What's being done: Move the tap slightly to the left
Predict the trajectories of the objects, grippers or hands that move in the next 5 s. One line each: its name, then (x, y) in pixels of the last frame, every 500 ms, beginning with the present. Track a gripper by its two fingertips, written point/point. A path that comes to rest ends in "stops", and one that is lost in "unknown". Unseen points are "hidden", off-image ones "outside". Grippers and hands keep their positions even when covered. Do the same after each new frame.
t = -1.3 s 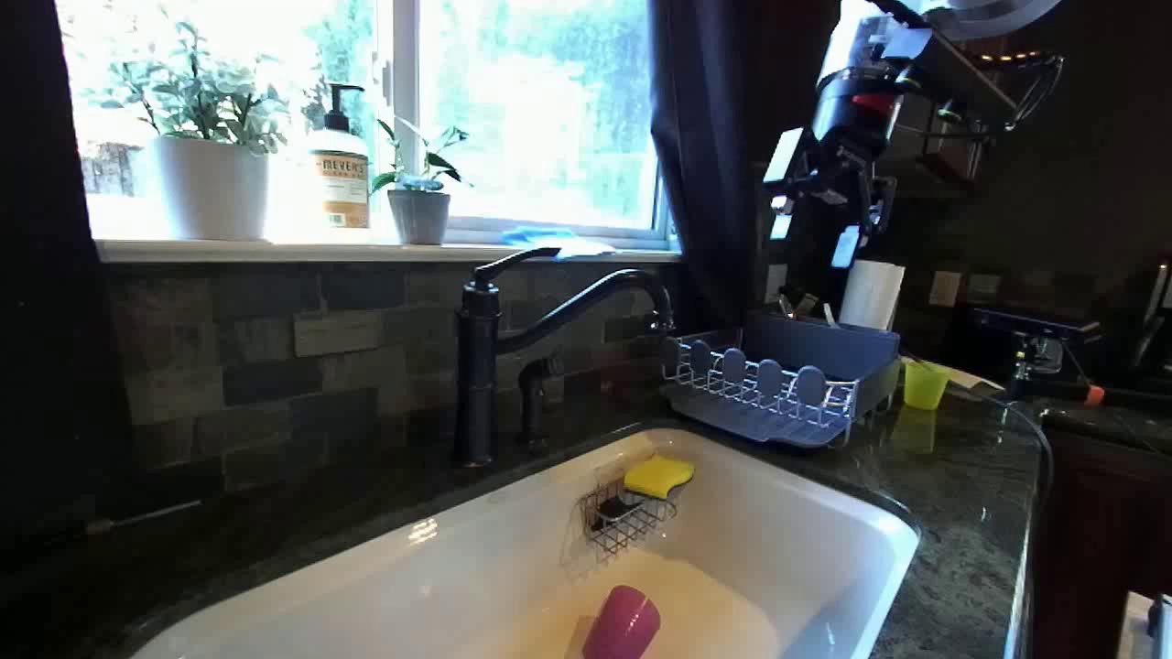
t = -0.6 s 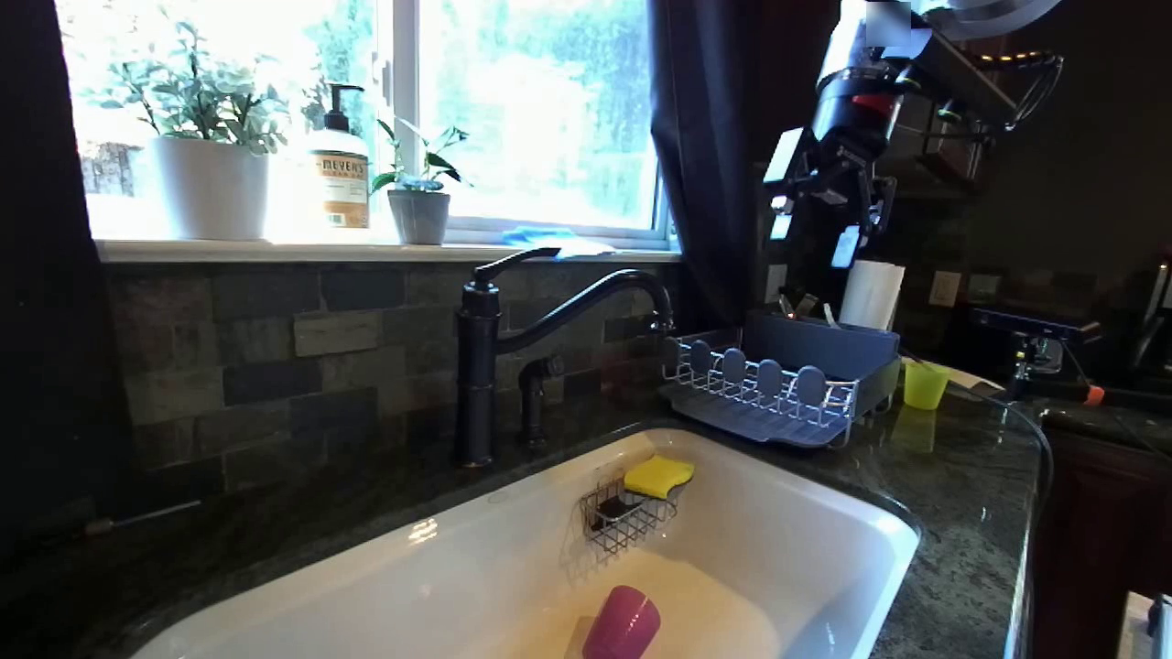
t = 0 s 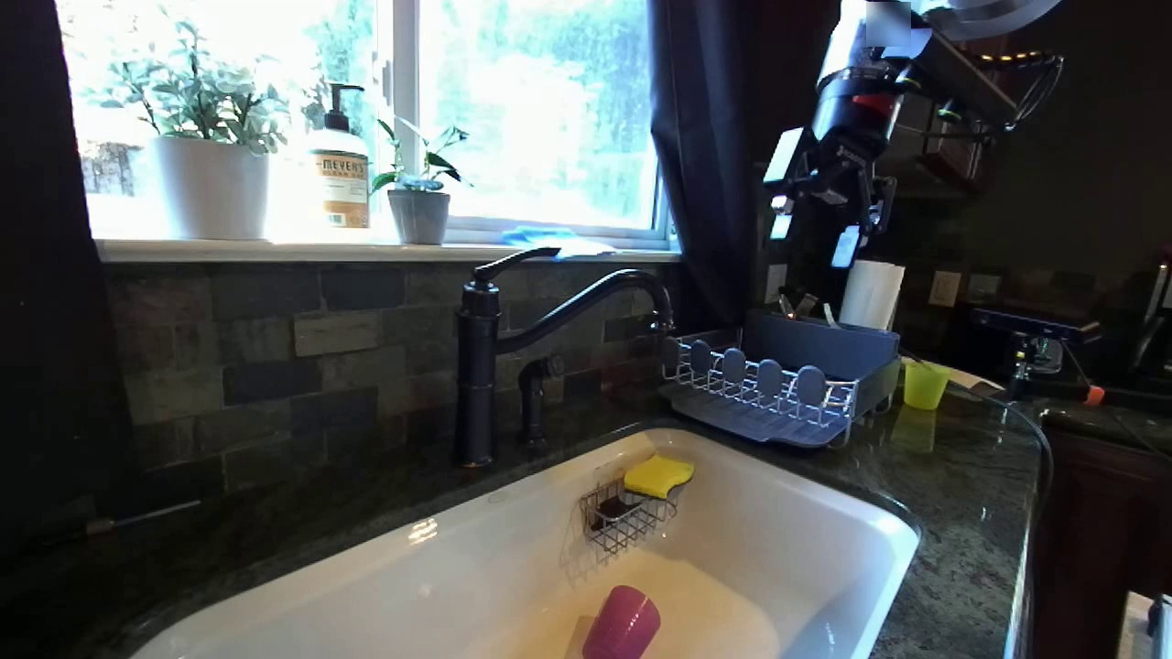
robot gripper: (778, 236)/(841, 265) (778, 236)/(841, 265) (778, 236)/(841, 265) (780, 236)/(842, 263) (776, 246)/(838, 263) (763, 271)/(821, 272) (837, 205)/(865, 211) (853, 194)/(870, 200) (800, 196)/(811, 198) (715, 192)/(722, 191) (695, 195)/(702, 193)

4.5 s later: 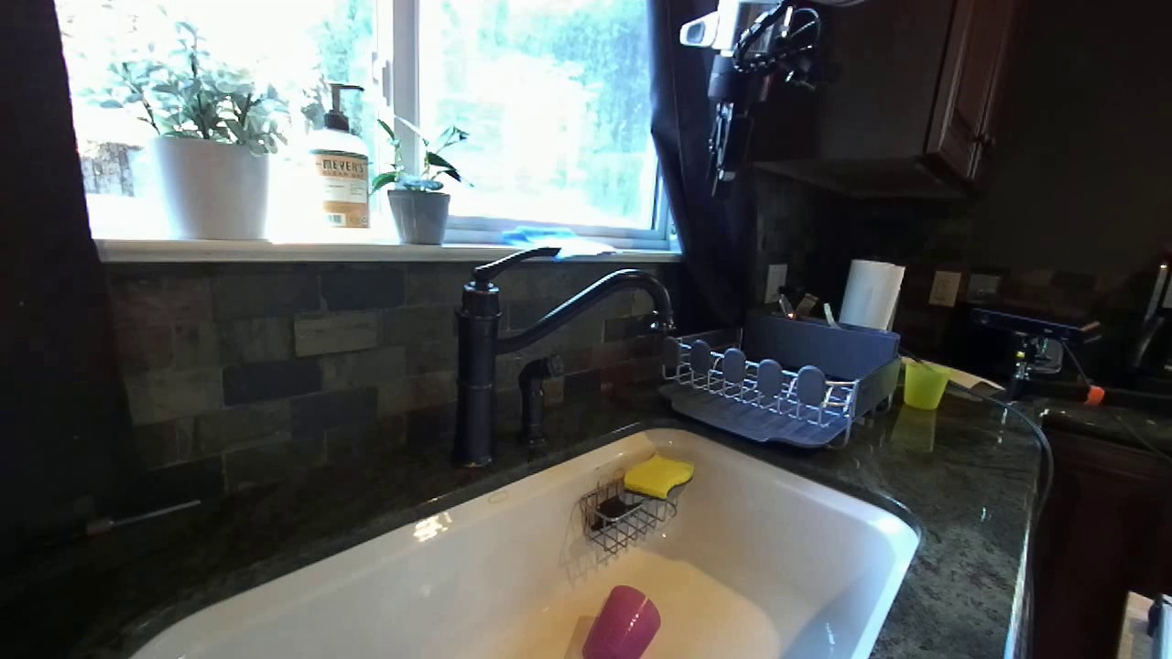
black tap: (542, 329) (542, 329) (542, 329) (542, 329) (542, 329) (542, 330) (541, 330) (540, 331) (530, 333) (512, 337) (505, 339)
robot gripper: (716, 192)/(723, 190) (696, 195)/(703, 193) (680, 210)/(687, 208) (661, 233)/(665, 233) (647, 261)/(650, 264) (645, 282)/(649, 287) (643, 290)/(646, 297) (640, 298)/(644, 308) (616, 310)/(623, 325) (573, 325)/(587, 348) (586, 274)/(605, 290)

